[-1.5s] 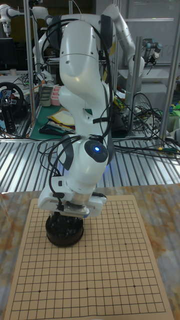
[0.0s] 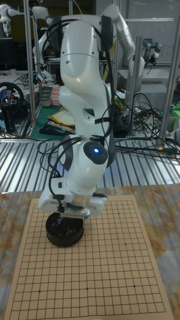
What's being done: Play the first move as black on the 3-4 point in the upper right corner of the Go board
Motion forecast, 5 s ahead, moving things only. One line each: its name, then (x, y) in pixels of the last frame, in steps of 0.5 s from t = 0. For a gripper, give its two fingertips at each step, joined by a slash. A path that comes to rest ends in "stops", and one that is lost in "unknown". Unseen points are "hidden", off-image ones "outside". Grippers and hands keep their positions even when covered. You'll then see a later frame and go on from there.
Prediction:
black Go stone: (66, 222) (67, 221) (68, 220) (69, 219) (75, 219) (81, 218) (83, 220) (85, 224) (87, 230) (88, 231) (88, 231)
black two-finger gripper: (64, 223)/(67, 223) (65, 222)/(68, 222) (66, 221)/(69, 221) (68, 220)/(71, 220) (73, 220)/(77, 220) (79, 220)/(83, 220) (82, 222)/(85, 222) (83, 225)/(87, 226) (85, 231)/(89, 231) (86, 232)/(90, 232) (86, 232)/(90, 232)

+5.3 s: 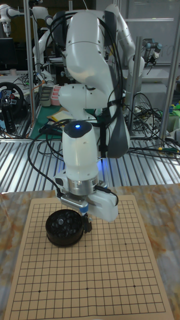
black Go stone: (88, 231) (89, 237) (89, 243) (94, 247) (101, 250) (103, 253) (105, 255) (109, 260) (114, 266) (120, 274) (125, 279)
black two-finger gripper: (86, 231)/(90, 232) (87, 238)/(91, 238) (88, 244)/(92, 244) (93, 248)/(96, 248) (100, 251)/(103, 252) (102, 253)/(106, 254) (104, 256)/(107, 256) (107, 261)/(111, 261) (112, 267)/(116, 268) (119, 275)/(123, 275) (124, 280)/(128, 280)

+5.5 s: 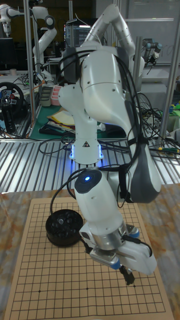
black Go stone: (130, 282) (135, 284) (140, 285) (141, 286) (142, 287) (143, 288) (143, 286) (143, 284) (143, 285) (144, 285) (144, 286)
black two-finger gripper: (129, 283)/(132, 283) (134, 284)/(137, 285) (139, 286)/(142, 287) (140, 287)/(143, 287) (141, 288)/(144, 288) (142, 289)/(146, 289) (142, 287)/(145, 287) (141, 285)/(145, 285) (142, 285)/(145, 286) (143, 286)/(146, 286) (143, 286)/(147, 287)

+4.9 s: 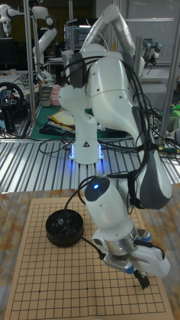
black two-finger gripper: (143, 286)/(147, 287) (143, 286)/(147, 287) (144, 286)/(147, 287) (144, 286)/(148, 287) (144, 286)/(148, 287) (144, 286)/(148, 287) (144, 286)/(148, 287) (144, 286)/(149, 287) (142, 285)/(150, 287) (141, 284)/(152, 288) (140, 283)/(154, 288)

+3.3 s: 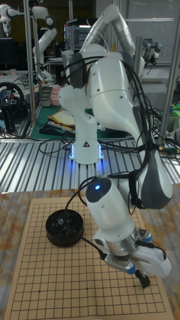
black two-finger gripper: (144, 286)/(148, 287) (143, 285)/(150, 287) (142, 284)/(152, 288) (140, 283)/(153, 288) (139, 282)/(155, 289) (138, 282)/(157, 289) (137, 281)/(159, 290) (135, 280)/(161, 290) (134, 279)/(162, 291) (133, 278)/(163, 290) (133, 275)/(162, 288)

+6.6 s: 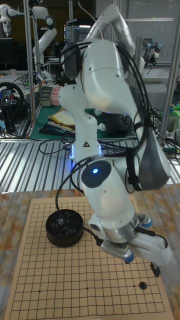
black two-finger gripper: (128, 263)/(158, 276) (122, 258)/(152, 272) (114, 254)/(146, 265) (108, 252)/(140, 261) (104, 248)/(137, 256) (99, 242)/(132, 248) (93, 238)/(126, 242) (90, 236)/(123, 240) (88, 233)/(121, 236) (84, 231)/(117, 234) (81, 230)/(113, 232)

